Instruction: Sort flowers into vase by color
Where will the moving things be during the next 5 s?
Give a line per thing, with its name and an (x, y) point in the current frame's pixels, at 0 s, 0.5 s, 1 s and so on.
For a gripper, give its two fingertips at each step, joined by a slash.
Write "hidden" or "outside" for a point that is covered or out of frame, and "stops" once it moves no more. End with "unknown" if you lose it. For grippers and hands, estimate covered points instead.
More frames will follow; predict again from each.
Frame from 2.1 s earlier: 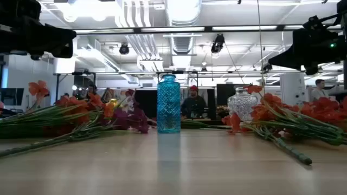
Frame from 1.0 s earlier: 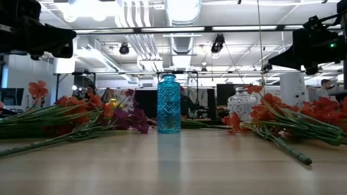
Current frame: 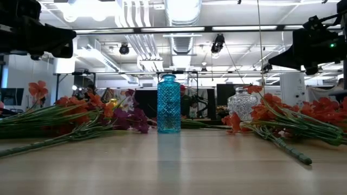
robot's left gripper: (73, 35)/(72, 35) (73, 35)/(72, 35) (73, 35)/(72, 35) outside outside outside (88, 21)/(88, 20) (90, 33)/(90, 33) (93, 39)/(93, 38) (102, 22)/(101, 21) (105, 30)/(105, 29)
robot's right gripper: (268, 68)/(269, 68) (268, 68)/(269, 68) (267, 66)/(268, 67) (265, 52)/(265, 54) (261, 34)/(260, 36) (245, 40)/(246, 41) (230, 28)/(230, 29) (223, 32)/(225, 36) (255, 37)/(270, 48) (298, 73)/(323, 79) (290, 116)/(309, 115)

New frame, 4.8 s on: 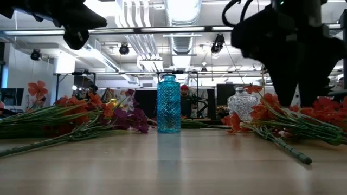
orange flower bunch: (303, 120) (303, 120) (293, 111) (285, 94) (277, 49) (234, 19) (206, 17) (188, 21) (180, 28) (179, 31) (179, 33)
robot's left gripper: (105, 24)/(105, 24) (107, 28)/(106, 27) (108, 30)/(108, 29) (110, 33)/(110, 32) (112, 30)/(112, 30) (116, 44)/(116, 43) (120, 36)/(120, 35) (96, 15)/(95, 14) (98, 6)/(97, 5) (99, 9)/(99, 8) (102, 12)/(102, 11)
robot's right gripper: (289, 103)/(309, 104) (298, 130)/(318, 127) (307, 140)/(313, 140) (324, 111)/(325, 110) (301, 60)/(302, 61) (215, 9)/(215, 10) outside outside (177, 7)/(177, 8) (177, 12)/(178, 13) (177, 14)/(177, 15)

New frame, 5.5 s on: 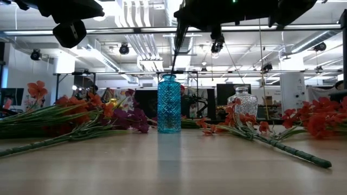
orange flower bunch: (179, 35) (176, 44) (177, 45) stops
robot's left gripper: (102, 12)/(102, 11) (102, 12)/(102, 11) (104, 14)/(104, 14) (110, 21)/(110, 20) (109, 23)/(109, 22) (106, 25)/(106, 24) (50, 47)/(50, 46) (13, 34)/(13, 33) outside (37, 70)/(38, 69) (59, 111)/(69, 106)
robot's right gripper: (176, 16)/(178, 19) (175, 32)/(181, 40) (186, 33)/(194, 45) (215, 41)/(221, 55) (247, 41)/(249, 62) (300, 45)/(296, 74) (335, 66)/(334, 96) (295, 86)/(293, 98) (290, 76)/(287, 88) (288, 70)/(283, 82) (288, 70)/(283, 82)

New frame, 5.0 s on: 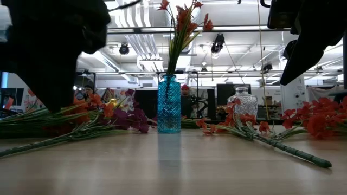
purple flower bunch: (87, 129) (87, 129) (87, 129) (94, 127) (55, 101) (58, 80) (80, 51) (134, 16) (103, 65) (79, 120) (76, 123)
purple flower bunch: (108, 119) (108, 119) (108, 119) (120, 119) (117, 120) stops
leafy orange flower bunch: (54, 115) (54, 115) (54, 115) (72, 116) (47, 116) (39, 115) (40, 114) stops
robot's left gripper: (59, 111)/(69, 106) (58, 134)/(69, 136) (70, 141)/(77, 143) (62, 138)/(63, 139) outside outside outside outside (35, 3)/(35, 3) outside outside

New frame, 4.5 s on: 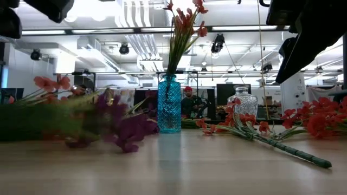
purple flower bunch: (79, 120) (76, 123) (74, 127) (72, 127) (82, 42) (92, 11) (113, 12) (131, 14) (131, 20) (115, 29) (113, 42)
robot's left gripper: outside outside outside outside outside outside outside (142, 20)/(142, 20) (133, 27)/(133, 27) (115, 35)/(115, 35) (113, 50)/(113, 50)
robot's right gripper: (286, 70)/(278, 81) (286, 70)/(278, 80) (285, 69)/(277, 80) (285, 68)/(277, 80) (285, 68)/(277, 79) (276, 62)/(270, 75) (272, 60)/(266, 73) (262, 51)/(258, 66) (237, 35)/(237, 51) (223, 37)/(227, 49) (218, 37)/(224, 48)

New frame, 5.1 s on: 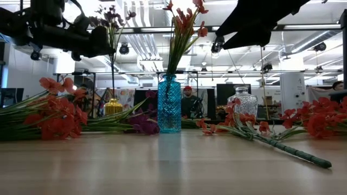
purple flower bunch: (112, 44) (113, 53) (114, 64) stops
robot's left gripper: (113, 51)/(113, 51) (115, 58)/(116, 57) (110, 68)/(115, 66) (96, 73)/(102, 72) (87, 63)/(93, 60) (84, 65)/(88, 59) (77, 69)/(80, 62) (77, 68)/(80, 60) (77, 68)/(80, 61) (77, 69)/(80, 61) (78, 72)/(80, 65)
robot's right gripper: (217, 36)/(223, 47) (217, 36)/(223, 47) (218, 36)/(224, 48) (218, 36)/(224, 49) (237, 49)/(247, 71) (267, 46)/(286, 67) (332, 32)/outside outside outside outside outside

